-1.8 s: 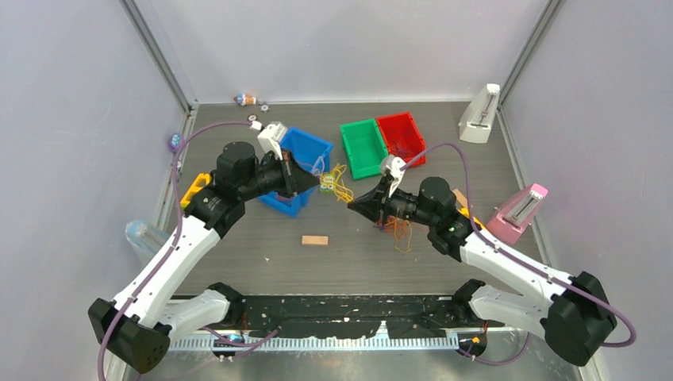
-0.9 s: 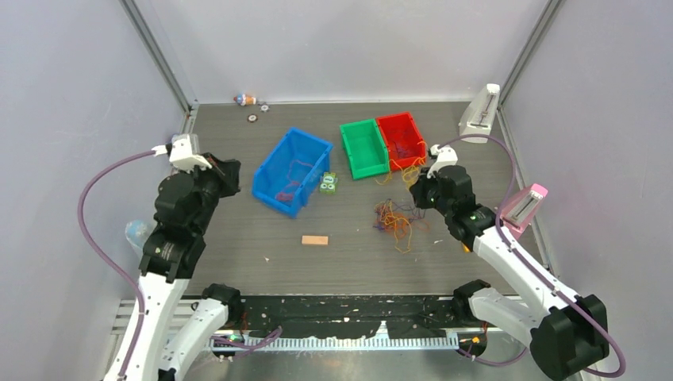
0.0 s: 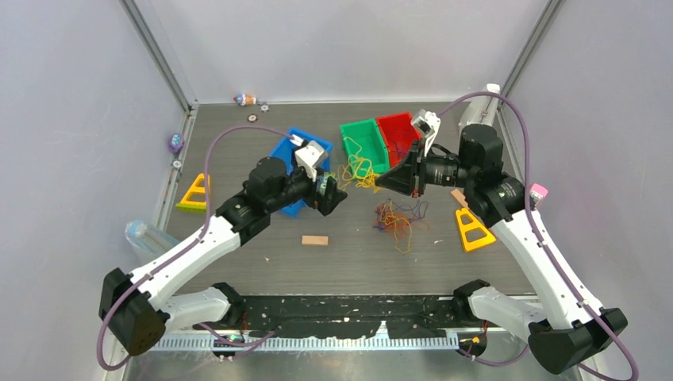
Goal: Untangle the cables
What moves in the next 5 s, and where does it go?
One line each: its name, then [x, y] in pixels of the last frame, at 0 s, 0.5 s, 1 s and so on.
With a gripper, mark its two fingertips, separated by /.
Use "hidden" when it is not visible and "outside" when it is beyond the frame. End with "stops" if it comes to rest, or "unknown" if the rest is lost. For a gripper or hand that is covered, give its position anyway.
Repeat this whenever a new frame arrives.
yellow cable: [362, 167] [367, 172] [380, 196] [395, 207] [416, 191] [449, 184] [418, 158] [385, 152] [367, 154] stops
yellow cable: [357, 176] [362, 178] [365, 191] [354, 187] [315, 175] [224, 172] [251, 187] [283, 202] [301, 212] [318, 213] [328, 207]
robot's left gripper: [324, 172]/[347, 193] [334, 170]/[335, 171] [310, 173]/[311, 173] [267, 159]/[268, 159] [212, 161]/[213, 160] [181, 163]/[182, 162] [213, 155]/[214, 155] [251, 157]/[251, 157] [303, 161]/[304, 161] [322, 162]/[322, 163] [324, 160]/[325, 161]
robot's right gripper: [376, 181]/[377, 180] [384, 185]/[384, 184] [395, 200]/[397, 200] [413, 201]/[414, 201] [441, 186]/[442, 186] [475, 187]/[476, 187] [433, 152]/[434, 152] [389, 128]/[390, 128] [361, 168]/[383, 162] [354, 219]/[360, 195] [332, 229]/[334, 202]

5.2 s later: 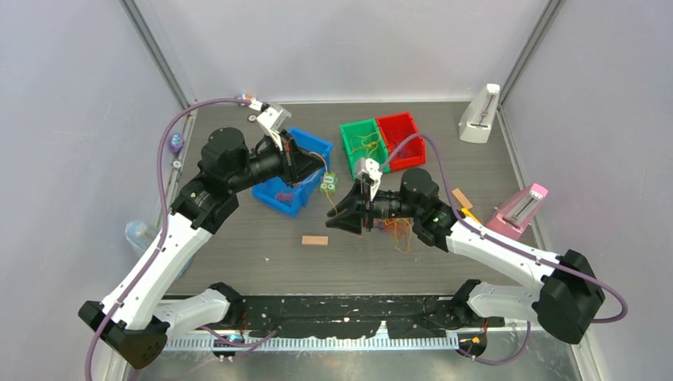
yellow cable: [329, 203] [343, 205] [344, 203] [352, 184] [363, 157] [372, 146] stops
robot's left gripper: [325, 160]/[325, 161] [319, 185]/[319, 185] [343, 201]/[344, 202] [348, 190]/[349, 190] [365, 153]/[365, 153] [353, 133]/[374, 131] [314, 151]/[335, 148] [295, 160]/[318, 161] [283, 190]/[306, 195] [291, 201]/[312, 210] [303, 209]/[322, 222]
robot's right gripper: [326, 224]/[327, 214] [335, 202]/[335, 201] [350, 161]/[351, 160] [361, 135]/[362, 135] [371, 104]/[372, 104] [370, 93]/[370, 93] [356, 117]/[357, 117] [354, 153]/[355, 153] [350, 137]/[369, 137] [369, 155]/[396, 152] [403, 213]/[427, 212]

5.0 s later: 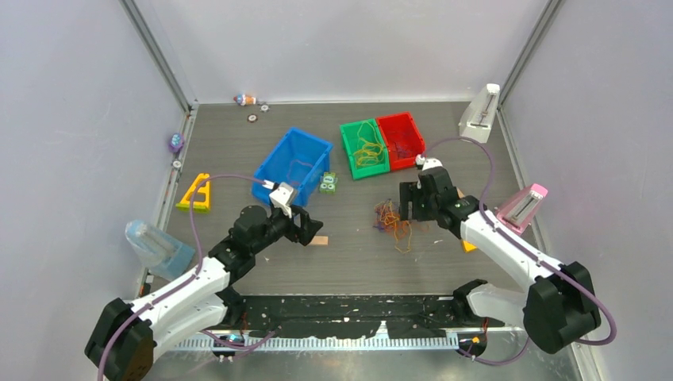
orange cable: [393, 220] [393, 220] [386, 222] [371, 234] [365, 240] [358, 248] [347, 253] [344, 247] [340, 248] [343, 247] [346, 245]
yellow cable: [399, 227] [399, 227] [391, 231] [379, 239] [374, 242] [367, 249] [357, 253] [354, 252] [346, 256] stops
purple cable: [408, 212] [406, 212] [387, 210] [364, 222] [352, 232] [345, 238] [340, 234] [340, 222] [327, 188] [313, 188] [322, 205]
purple cable: [384, 220] [384, 220] [378, 224] [367, 237] [362, 244] [354, 253] [345, 260] [341, 257] stops
robot's left gripper: [302, 209]/[322, 222] [303, 206]/[323, 219] [305, 205]/[324, 220] [314, 210]/[330, 227] [331, 220]/[342, 239] [343, 227]/[351, 248] [348, 232]/[348, 233] [349, 214]/[349, 215] [340, 179]/[341, 180] [321, 184]/[321, 185] [330, 201]/[330, 202]
robot's right gripper: [401, 211]/[426, 209] [407, 213]/[420, 213] [389, 206]/[390, 206] [365, 222]/[366, 221] [354, 233]/[355, 232] [343, 235]/[344, 234] [344, 238]/[354, 216] [353, 251]/[368, 234] [333, 250]/[343, 242] [343, 240]/[360, 225] [358, 236]/[378, 216]

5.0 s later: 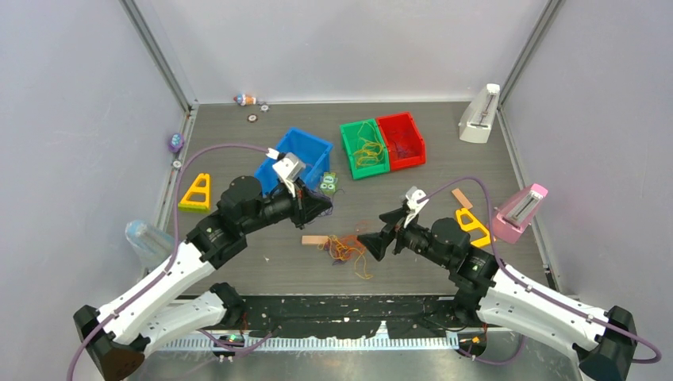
orange cable: [346, 245] [346, 245] [346, 245] [346, 245] [346, 245] [351, 237] [375, 198] [384, 182] [382, 185] [379, 188] [378, 189]
yellow cable: [348, 254] [348, 254] [348, 254] [348, 254] [348, 254] [354, 245] [379, 204] [388, 187] [385, 191] [382, 195] [381, 197]
purple cable: [323, 206] [358, 191] [374, 213] [374, 222] [375, 222] [380, 213] [394, 164] [400, 146] [399, 154] stops
purple cable: [339, 256] [339, 256] [339, 256] [339, 256] [339, 256] [344, 247] [369, 205] [379, 188] [376, 191] [373, 194] [372, 195]
robot's left gripper: [331, 201]/[331, 202] [355, 192]/[357, 193] [330, 181]/[356, 194] [304, 206]/[329, 220] [302, 210]/[326, 226] [307, 215]/[329, 231] [312, 213]/[333, 230] [322, 213]/[342, 229] [336, 200]/[355, 220] [349, 195]/[367, 219] [357, 190]/[377, 206]
robot's right gripper: [358, 236]/[379, 216] [390, 216]/[421, 209] [389, 221]/[418, 215] [358, 216]/[385, 213] [355, 219]/[383, 215] [380, 209]/[381, 209] [403, 120]/[404, 120] [399, 139]/[400, 139] [381, 150]/[383, 150] [386, 152]/[387, 152] [411, 131]/[412, 131]

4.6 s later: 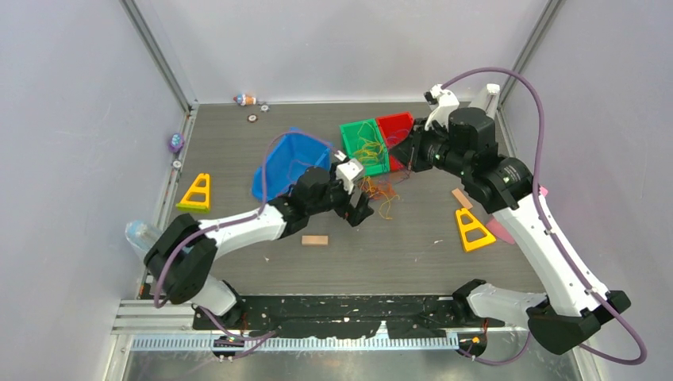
orange cable: [379, 188] [378, 190] [377, 191] [374, 195] [361, 208] [356, 226] [356, 227] [356, 228] [355, 227] [357, 224] [356, 220]
yellow cable: [382, 196] [381, 198] [381, 199] [379, 203] [367, 216] [364, 237] [364, 237] [363, 237] [367, 237] [380, 230] [392, 223]
purple cable: [397, 163] [399, 157] [400, 151] [400, 146] stops
purple cable: [372, 195] [371, 195] [371, 196] [368, 199] [357, 213] [352, 232] [352, 232] [352, 232] [357, 231] [373, 224] [388, 218]
robot's left gripper: [354, 189]/[373, 210] [356, 193]/[376, 207] [364, 200]/[368, 202] [360, 201]/[360, 201] [347, 215]/[348, 215] [329, 218]/[344, 231] [332, 222]/[348, 234] [332, 222]/[343, 230] [335, 225]/[336, 226] [312, 214]/[313, 214] [306, 211]/[307, 212]
robot's right gripper: [392, 150]/[393, 150] [409, 125]/[410, 125] [395, 116]/[397, 116] [391, 140]/[400, 140] [388, 147]/[416, 145] [369, 234]/[391, 226] [367, 233]/[382, 229] [355, 219]/[368, 215] [372, 208]/[373, 208] [410, 188]/[411, 187] [432, 191]/[433, 191]

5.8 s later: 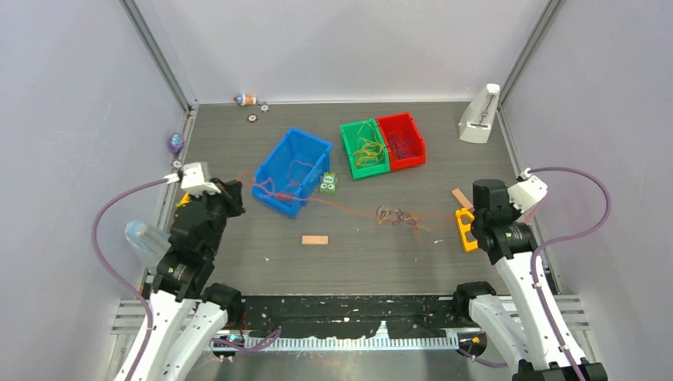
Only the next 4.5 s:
orange cable: [310, 200] [293, 192] [254, 168] [239, 156] [260, 134] [285, 138] [295, 165] [296, 175] stops
yellow cable: [397, 218] [413, 221] [448, 252] [465, 267] [465, 267] [465, 267] [465, 267] [465, 267] [465, 267] [435, 256]
purple cable: [400, 217] [414, 220] [453, 251] [472, 267] [472, 267] [472, 267] [472, 267] [472, 267] [472, 267] [444, 259]
robot's left gripper: [238, 181]/[239, 181] [204, 169]/[205, 169] [184, 157]/[185, 156] [209, 132]/[210, 132] [218, 80]/[219, 80] [253, 102]/[253, 102] [282, 154]/[283, 154] [271, 160]/[301, 157] [281, 194]/[310, 200] [298, 200]/[322, 211]
robot's right gripper: [494, 210]/[496, 211] [503, 220]/[504, 222] [511, 224]/[513, 227] [446, 193]/[472, 205] [439, 191]/[464, 200] [438, 192]/[463, 201] [441, 194]/[466, 205] [450, 211]/[478, 229] [455, 227]/[481, 247] [446, 239]/[447, 240]

